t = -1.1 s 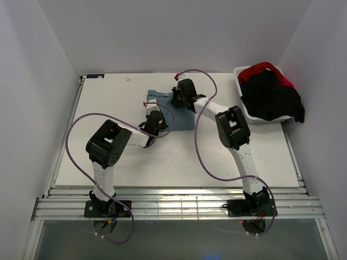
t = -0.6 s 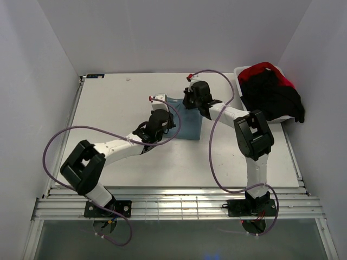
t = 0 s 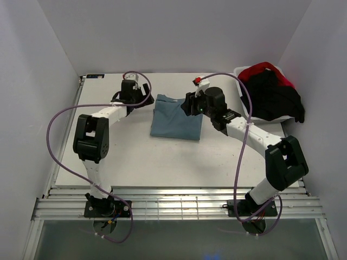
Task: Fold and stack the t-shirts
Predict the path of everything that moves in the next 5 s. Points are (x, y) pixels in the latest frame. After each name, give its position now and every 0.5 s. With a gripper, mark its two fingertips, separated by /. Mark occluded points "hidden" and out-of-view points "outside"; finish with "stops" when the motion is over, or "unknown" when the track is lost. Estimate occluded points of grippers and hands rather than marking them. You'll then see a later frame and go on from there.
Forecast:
folded blue t-shirt: (177, 118) (176, 117) (176, 117) (179, 117) (182, 118) (184, 119) (163, 116) (142, 107) (126, 100) (115, 100) (107, 100)
robot's left gripper: (140, 104)/(154, 100) (147, 120)/(158, 116) (150, 124)/(161, 120) (159, 122)/(169, 118) (171, 121)/(181, 119) (174, 122)/(174, 121) (149, 120)/(151, 120) (129, 104)/(131, 104) (112, 97)/(114, 97) (99, 100)/(100, 100) (89, 105)/(90, 105)
robot's right gripper: (182, 105)/(189, 103) (179, 121)/(186, 118) (177, 130)/(183, 128) (177, 130)/(182, 128) (177, 130)/(182, 128) (178, 132)/(183, 130) (186, 127)/(193, 125) (190, 137)/(198, 135) (188, 138)/(195, 135) stops

